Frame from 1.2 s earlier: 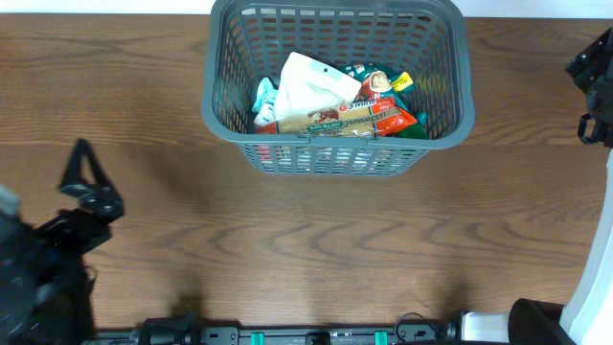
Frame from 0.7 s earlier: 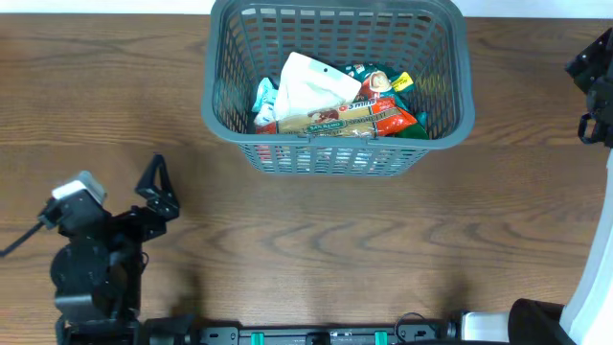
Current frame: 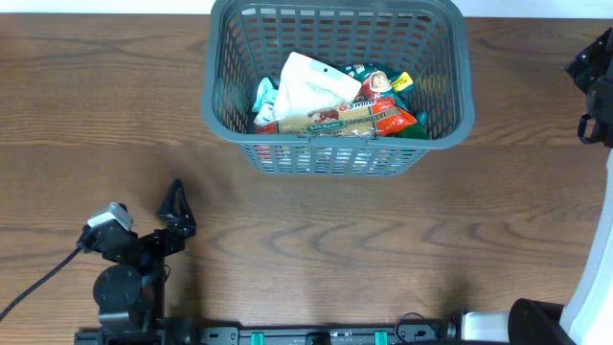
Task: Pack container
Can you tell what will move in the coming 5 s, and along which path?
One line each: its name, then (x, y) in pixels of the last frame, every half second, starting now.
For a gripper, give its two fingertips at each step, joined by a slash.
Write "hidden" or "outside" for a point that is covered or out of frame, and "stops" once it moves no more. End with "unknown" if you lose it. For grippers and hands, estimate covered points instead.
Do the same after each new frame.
robot's left gripper: (123, 205)/(169, 186) (133, 210)/(175, 192) (138, 213)/(179, 195) (141, 209)/(189, 199) stops
robot's right gripper: (607, 60)/outside (607, 60)/outside (607, 60)/outside (607, 60)/outside (607, 60)/outside (607, 60)/outside (607, 60)/outside (607, 60)/outside (608, 60)/outside outside outside

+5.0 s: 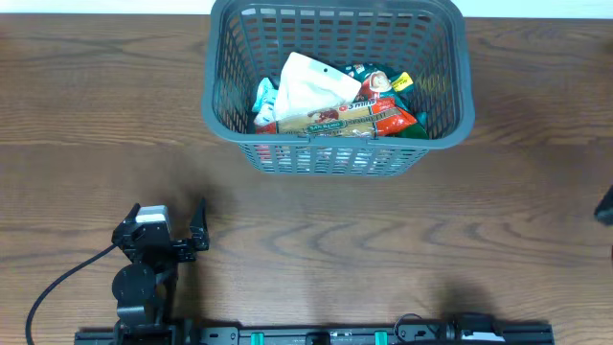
robot's right gripper: outside (536, 165)/(602, 190) (464, 183)/(525, 183) (437, 197)/(491, 190) (433, 198)/(483, 196) stops

